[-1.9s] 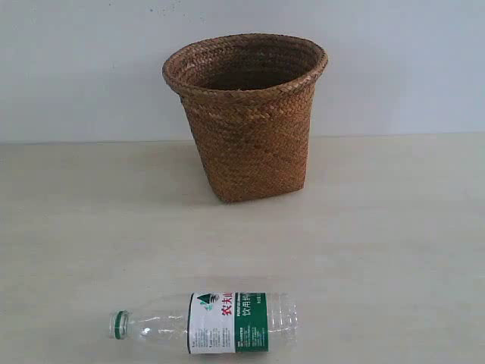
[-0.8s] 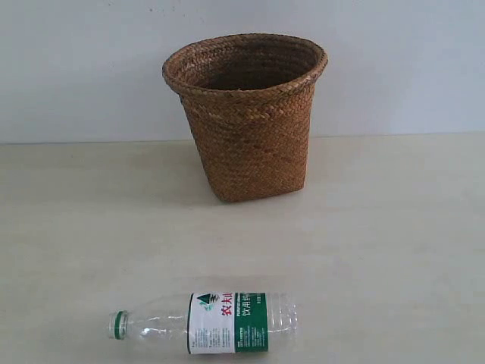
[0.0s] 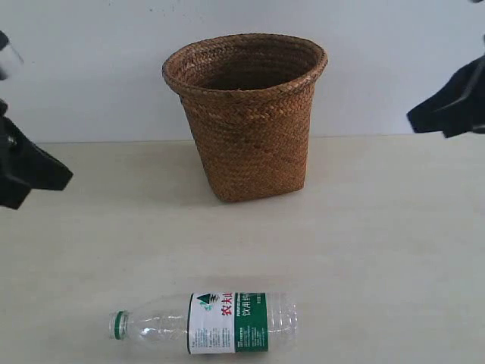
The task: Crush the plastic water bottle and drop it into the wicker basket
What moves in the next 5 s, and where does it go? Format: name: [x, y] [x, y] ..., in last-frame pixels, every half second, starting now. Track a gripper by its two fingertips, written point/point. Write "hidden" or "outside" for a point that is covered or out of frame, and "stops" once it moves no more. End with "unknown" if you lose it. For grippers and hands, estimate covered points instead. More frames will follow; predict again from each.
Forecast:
clear plastic water bottle with green label: [205, 324] [205, 324] [205, 324] [212, 322] [213, 324] [217, 331] [204, 294] [203, 308] [203, 308] [202, 311] [202, 320]
robot's left gripper: [62, 172]/[64, 174] [112, 255]/[110, 269] [127, 272]/[114, 320] [147, 286]/[133, 335] [147, 285]/[135, 330] [140, 320]/[131, 345] [118, 333]/[122, 352] [120, 331]/[119, 353] stops
robot's right gripper: [416, 122]/[416, 122] [279, 212]/[279, 212] [252, 261]/[252, 261] [250, 266]/[251, 266] [251, 275]/[251, 275] [247, 272]/[247, 272] [242, 242]/[242, 242] [218, 271]/[218, 271] [207, 279]/[207, 279] [209, 294]/[209, 294] [208, 321]/[208, 321]

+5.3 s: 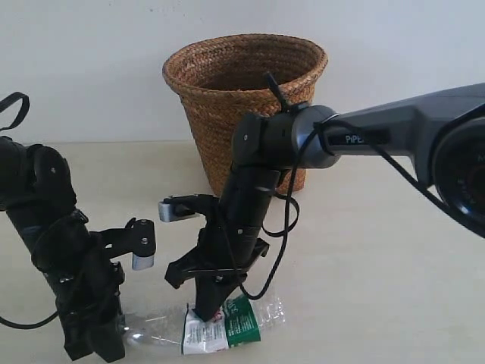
clear plastic water bottle with green label: [202, 326] [204, 314] [207, 302] [207, 299] [205, 302] [204, 303] [210, 300] [205, 305] [221, 318] [234, 329] [239, 328]
robot's left gripper: [117, 337]/[116, 359] [117, 339]/[116, 361] [128, 292]/[128, 314] [137, 285]/[135, 311] [136, 287]/[135, 312] [130, 294]/[128, 319] [132, 294]/[131, 320] [131, 294]/[130, 320] [133, 281]/[131, 332] [135, 292]/[124, 341] [167, 314]/[159, 342]
robot's right gripper: [208, 326]/[208, 326] [211, 315]/[211, 314] [208, 253]/[208, 253] [208, 270]/[208, 270] [192, 282]/[193, 282] [191, 302]/[191, 302] [191, 260]/[191, 260] [204, 301]/[204, 301] [216, 306]/[216, 306] [244, 326]/[244, 326] [245, 325]/[245, 325]

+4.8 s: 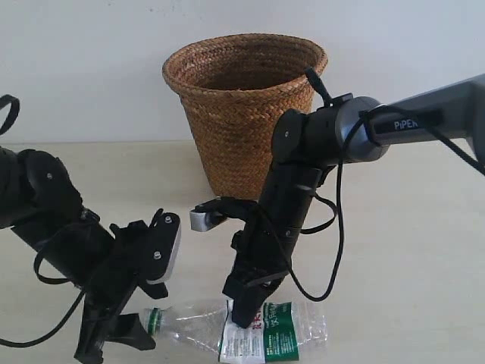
clear plastic water bottle with green label: [236, 329] [242, 327] [239, 299] [236, 301] [235, 302] [239, 292] [250, 246] [242, 72] [270, 73] hidden hidden
robot's left gripper: [162, 296]/[149, 346] [168, 309]/[161, 338] [167, 294]/[164, 321] [166, 294]/[163, 321] [166, 294]/[162, 321] [168, 289]/[165, 316] [172, 246]/[171, 274] [189, 121]/[196, 146] [196, 0]/[233, 47] [190, 60]/[192, 63] [91, 99]/[94, 101]
robot's right gripper: [244, 326]/[244, 326] [250, 314]/[250, 314] [223, 267]/[223, 267] [218, 298]/[218, 298] [221, 306]/[221, 306] [241, 224]/[241, 224] [377, 207]/[377, 207] [443, 224]/[443, 224] [424, 208]/[424, 208] [416, 154]/[416, 154] outside

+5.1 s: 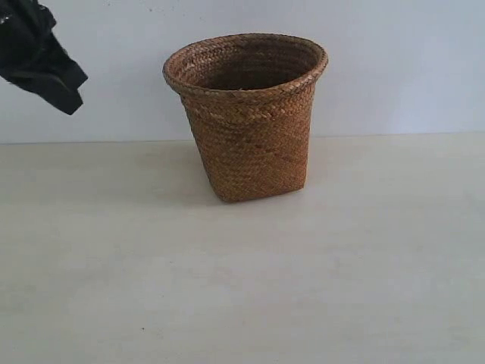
robot's left gripper: [74, 104]/[77, 105] outside/[1, 123] outside outside outside outside outside outside stops

